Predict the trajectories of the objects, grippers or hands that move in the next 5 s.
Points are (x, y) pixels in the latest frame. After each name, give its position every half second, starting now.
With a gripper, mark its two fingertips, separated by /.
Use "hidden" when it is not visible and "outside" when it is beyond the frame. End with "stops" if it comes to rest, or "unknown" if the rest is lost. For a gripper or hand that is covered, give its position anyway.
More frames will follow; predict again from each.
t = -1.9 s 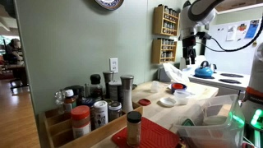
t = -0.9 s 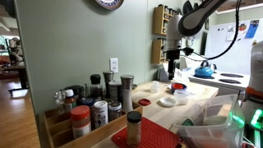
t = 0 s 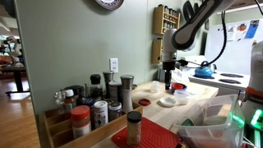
white round lid: (168, 102) (168, 102) (168, 102) (167, 101) (167, 94) (166, 89) (163, 88) (158, 86) (154, 85) (143, 82) (138, 80)
gripper: (168, 87)/(167, 89) (168, 93)/(167, 96) (167, 98)/(166, 100) (168, 98)/(168, 98) (170, 89)/(170, 89) (169, 81)/(169, 82) (167, 82)/(167, 82) (160, 80)/(159, 80) (155, 79)/(155, 79) (144, 75)/(144, 76) (138, 73)/(138, 74)

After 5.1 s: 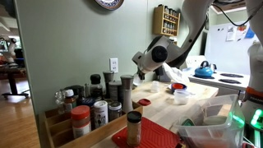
white round lid: (137, 80) (133, 79) (133, 83) (134, 85) (134, 87) stops
gripper: (138, 72)/(138, 73) (132, 72)/(132, 73) (132, 74)/(132, 74) (133, 76)/(133, 77) (131, 74)/(133, 80) (131, 74)/(134, 84) (133, 72)/(137, 82) (135, 72)/(139, 82) (138, 74)/(140, 84) (140, 79)/(139, 87) (142, 82)/(138, 89)

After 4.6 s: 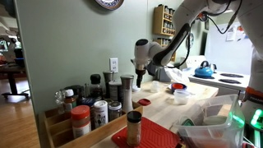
white round lid: (134, 88) (134, 88) (134, 88) (134, 88) (133, 87) (133, 87) (133, 87) (134, 86) (136, 83) (139, 82) (142, 81)
gripper: (141, 79)/(139, 87) (142, 83)/(137, 89) (141, 85)/(134, 89) (140, 87)/(132, 90) (139, 86)/(131, 89) (138, 86)/(130, 89) (138, 86)/(131, 89) (138, 85)/(131, 89) (139, 83)/(134, 86) (145, 81)/(140, 84) (145, 81)/(140, 85)

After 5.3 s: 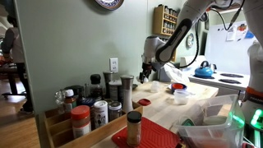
white round lid: (143, 80) (150, 76) (161, 74) (165, 76) (168, 78) (169, 80) (171, 82) (172, 84) (172, 85) (171, 86) (171, 87)
gripper: (147, 79)/(142, 83) (154, 76)/(152, 79) (163, 73)/(164, 77) (168, 74)/(171, 77) (166, 76)/(172, 80) (171, 81)/(182, 84) (173, 82)/(184, 84) (169, 81)/(180, 84) (170, 86)/(181, 88) (167, 86)/(177, 89) (165, 86)/(175, 89)

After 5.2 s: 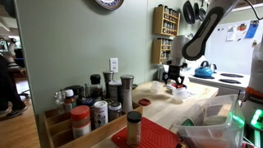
white round lid: (171, 88) (171, 89) (166, 95) (164, 97) stops
clear round plastic container: (180, 95) (184, 98) (185, 99) (185, 99) (185, 99) (185, 99) (185, 99) (185, 99) (184, 99) (179, 96) (168, 89)
gripper: (166, 87)/(176, 89) (168, 87)/(179, 89) (166, 83)/(176, 86) (169, 77)/(181, 80) (174, 73)/(184, 75) (177, 74)/(187, 76) (169, 81)/(180, 85) (168, 88)/(181, 91) (172, 94)/(179, 95) (172, 91)/(173, 91) (164, 82)/(164, 82)

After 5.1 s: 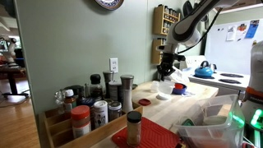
clear round plastic container: (166, 88) (161, 89) (155, 90) (150, 93) stops
gripper: (162, 81)/(162, 81) (156, 83)/(156, 83) (154, 83)/(154, 83) (150, 86)/(150, 86) (149, 86)/(149, 87) (152, 80)/(151, 83) (157, 81)/(156, 85) (165, 87)/(163, 89) (167, 91)/(165, 94) (166, 92)/(164, 96) (166, 93)/(163, 97)

